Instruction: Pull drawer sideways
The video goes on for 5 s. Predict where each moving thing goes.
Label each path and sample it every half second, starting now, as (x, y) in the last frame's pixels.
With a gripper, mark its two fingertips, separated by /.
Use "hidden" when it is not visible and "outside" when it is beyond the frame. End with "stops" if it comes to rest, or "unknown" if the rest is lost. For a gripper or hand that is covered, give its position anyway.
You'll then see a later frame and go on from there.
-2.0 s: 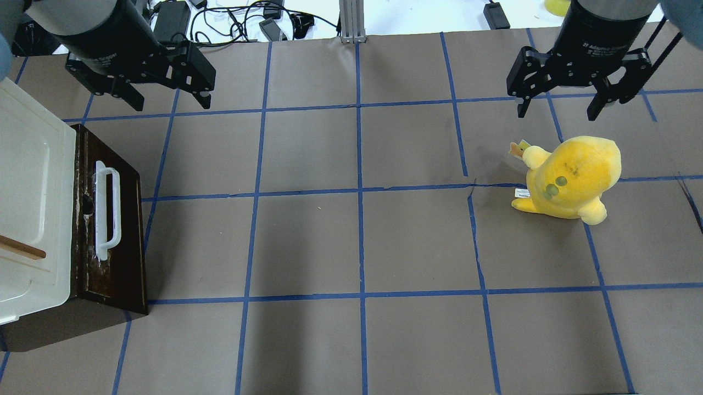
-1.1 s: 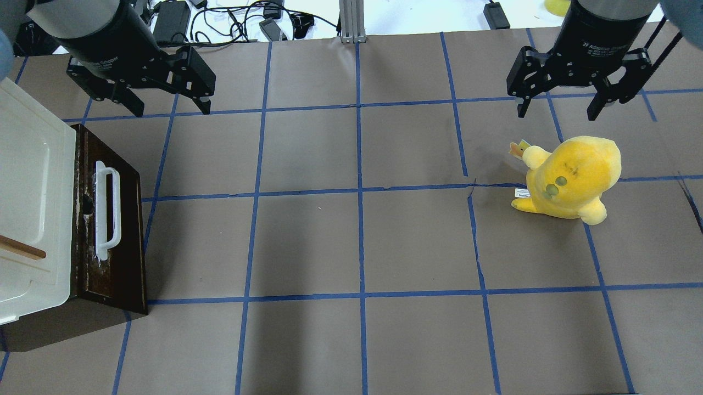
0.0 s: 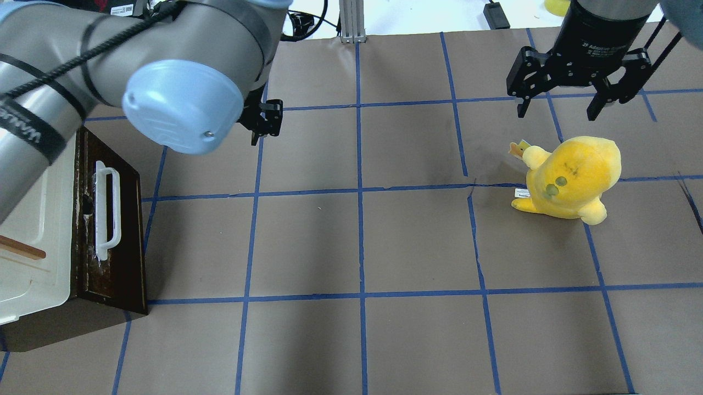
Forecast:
robot's left gripper: (192, 133)/(249, 140) (171, 158)/(216, 175) (133, 174)/(174, 193) (124, 183)/(160, 204) (103, 185)/(137, 209) (94, 186)/(128, 210) (88, 185)/(120, 208) (86, 189)/(115, 209) (89, 188)/(116, 207) (95, 194)/(106, 202) (99, 195)/(110, 203)

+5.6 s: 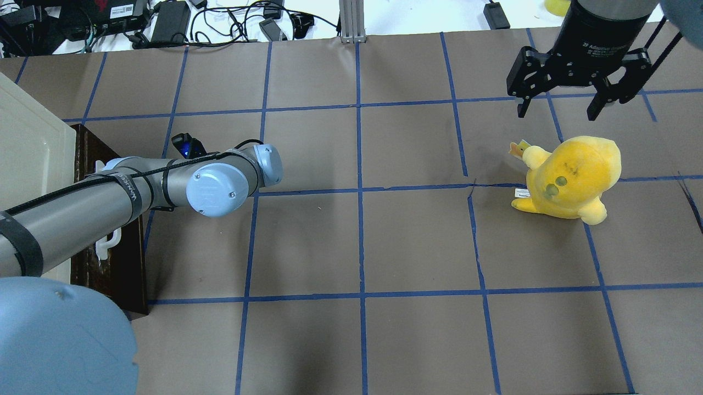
dark wooden drawer with white handle: (62, 215) (62, 215) (68, 214) (81, 211) (95, 210) (103, 208) (110, 207) (114, 207) (116, 208) (118, 209) (121, 211)
robot's left gripper: (104, 193)/(113, 200) (105, 193)/(112, 199) (108, 186)/(116, 192) (122, 182)/(129, 188) (138, 180)/(145, 186) (149, 179)/(156, 185) (156, 177)/(162, 184) (159, 176)/(166, 182) (162, 177)/(169, 183) (163, 175)/(173, 184) (163, 165)/(194, 190)

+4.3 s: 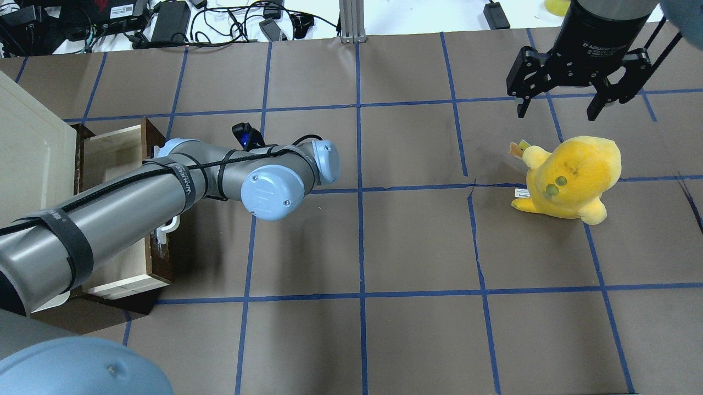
robot's left gripper: (164, 177)/(170, 183) (159, 168)/(185, 191) (183, 154)/(225, 175) (205, 130)/(257, 137) (185, 120)/(242, 116) (173, 122)/(232, 117) (173, 123)/(232, 119) stops

